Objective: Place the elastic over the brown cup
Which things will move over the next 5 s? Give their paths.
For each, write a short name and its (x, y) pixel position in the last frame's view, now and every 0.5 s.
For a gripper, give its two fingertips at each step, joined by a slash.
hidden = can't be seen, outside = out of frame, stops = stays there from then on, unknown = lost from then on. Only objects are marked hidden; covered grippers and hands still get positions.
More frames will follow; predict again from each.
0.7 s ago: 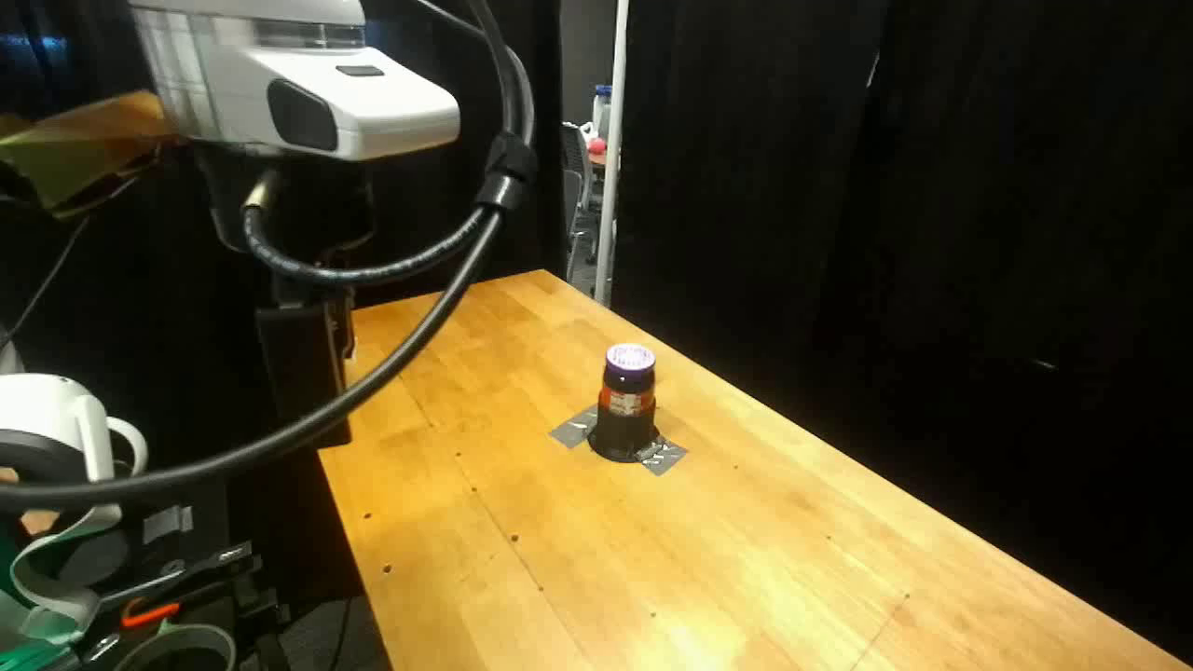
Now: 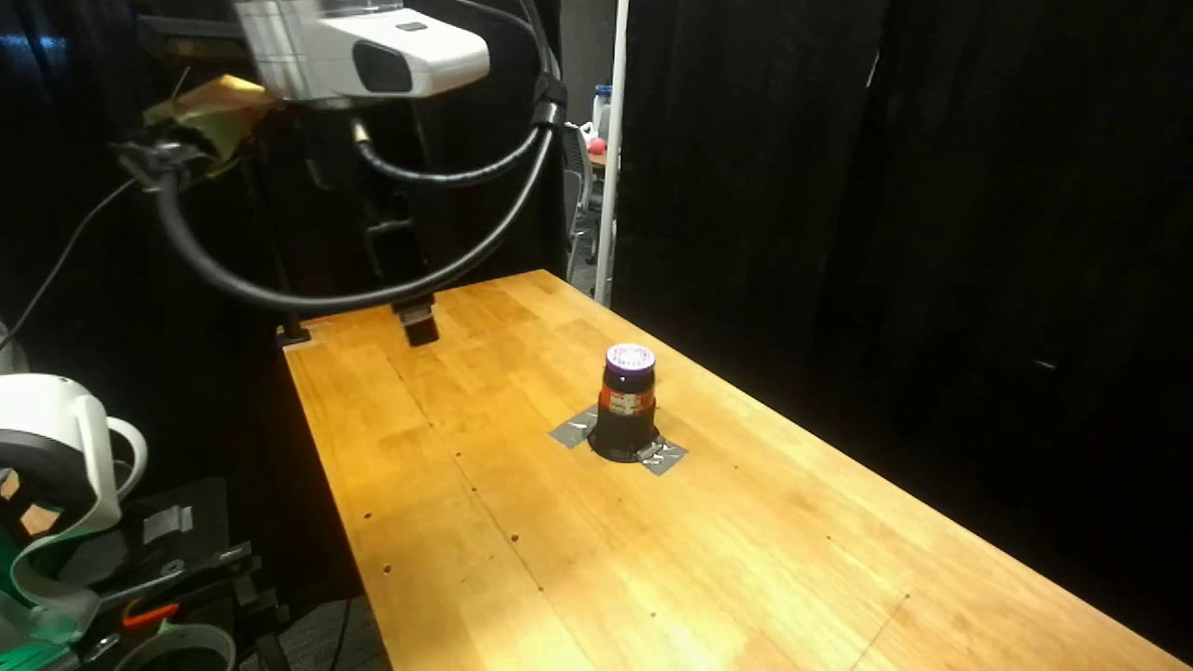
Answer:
gripper: (428, 340)/(411, 289) (522, 303)/(493, 275) (615, 322)/(580, 299) (667, 353)/(632, 327) (670, 377)/(635, 349) (663, 393)/(629, 362) (648, 397)/(617, 360) (629, 405)/(600, 363) (603, 413)/(574, 368) (592, 398)/(579, 373) (579, 356)/(578, 353)

